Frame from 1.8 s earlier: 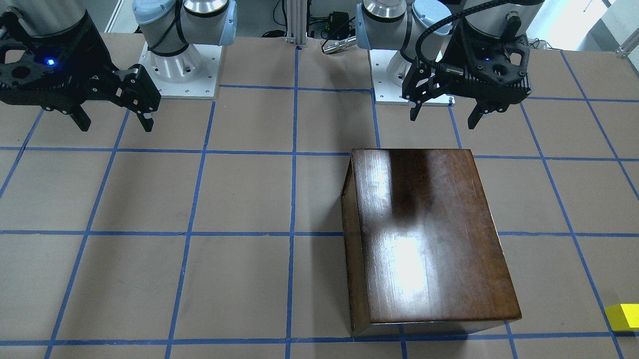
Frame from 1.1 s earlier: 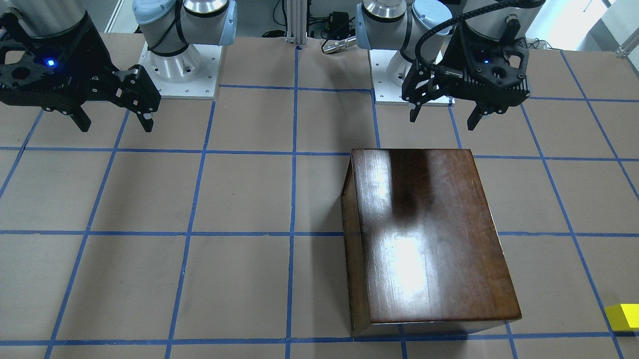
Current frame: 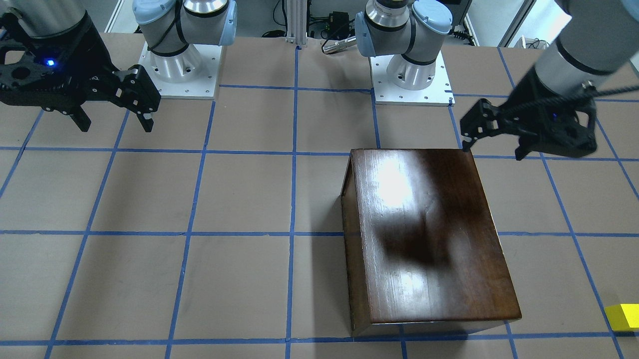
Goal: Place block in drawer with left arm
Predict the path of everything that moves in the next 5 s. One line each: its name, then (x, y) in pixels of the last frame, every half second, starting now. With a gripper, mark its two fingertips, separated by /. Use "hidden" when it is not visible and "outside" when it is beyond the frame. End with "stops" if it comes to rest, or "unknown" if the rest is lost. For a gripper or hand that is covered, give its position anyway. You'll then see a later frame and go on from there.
robot's left gripper: (512, 156)/(464, 148) (537, 193)/(499, 182) (531, 220)/(501, 209) (523, 226)/(495, 216) (516, 235)/(490, 226) (512, 236)/(486, 227) (508, 237)/(484, 228) (507, 237)/(482, 230) (506, 237)/(482, 230) (513, 238)/(487, 231) (520, 236)/(493, 230)

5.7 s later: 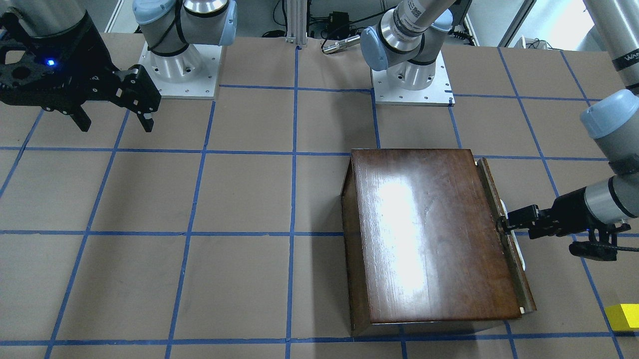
wooden drawer: (453, 239) (462, 239) (471, 239) (478, 239) (481, 239) stops
robot's left gripper: (527, 235)/(499, 229) (536, 232)/(509, 227) (543, 230)/(517, 225) (547, 229)/(522, 224) (549, 228)/(524, 224) (553, 227)/(527, 224) (555, 227)/(530, 223) (572, 226)/(545, 223) (617, 240)/(583, 237) (631, 264)/(592, 255) outside/(603, 258)

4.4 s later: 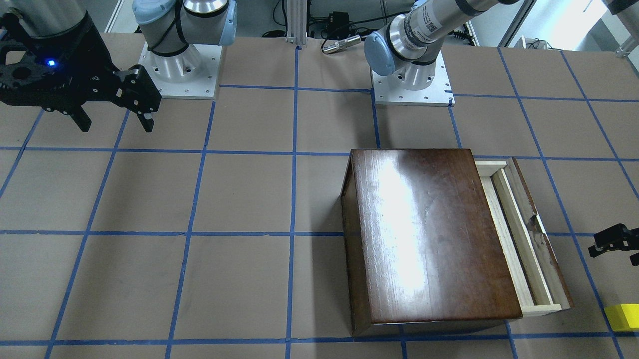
robot's left gripper: (630, 262)/(591, 254) outside/(602, 258) outside/(613, 259) outside/(626, 265) outside/(629, 284) outside/(629, 293) outside/(622, 298) (637, 335)/(617, 298) (634, 334)/(615, 298) (628, 329)/(615, 305) (629, 328)/(617, 305)

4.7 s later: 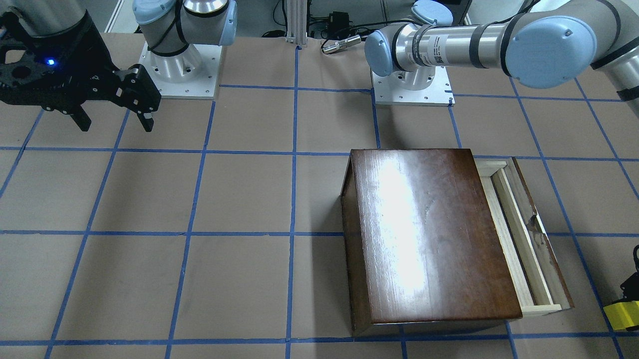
yellow block: (623, 315) (624, 301) (625, 286) (626, 272) (592, 255) (556, 239) (533, 229) (526, 229) (519, 228) (515, 232) (514, 237)
robot's left gripper: (628, 328)/(616, 306) (632, 328)/(619, 305) outside/(629, 289) (637, 288)/(625, 262) (599, 264)/(590, 237) (555, 248)/(547, 222) (532, 244)/(525, 218) (523, 242)/(517, 217) (517, 244)/(511, 219) (514, 245)/(508, 221) (512, 250)/(506, 226)

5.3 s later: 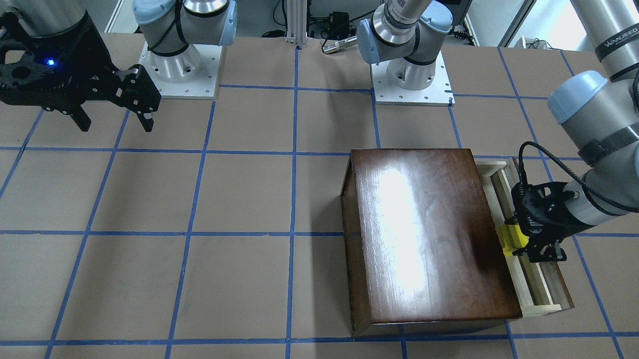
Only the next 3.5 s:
robot's left gripper: (514, 252)/(507, 225) (525, 249)/(513, 209) (522, 218)/(502, 175) (476, 184)/(444, 144) (451, 157)/(408, 129) (466, 148)/(416, 136) (465, 157)/(415, 151) (466, 155)/(416, 149)

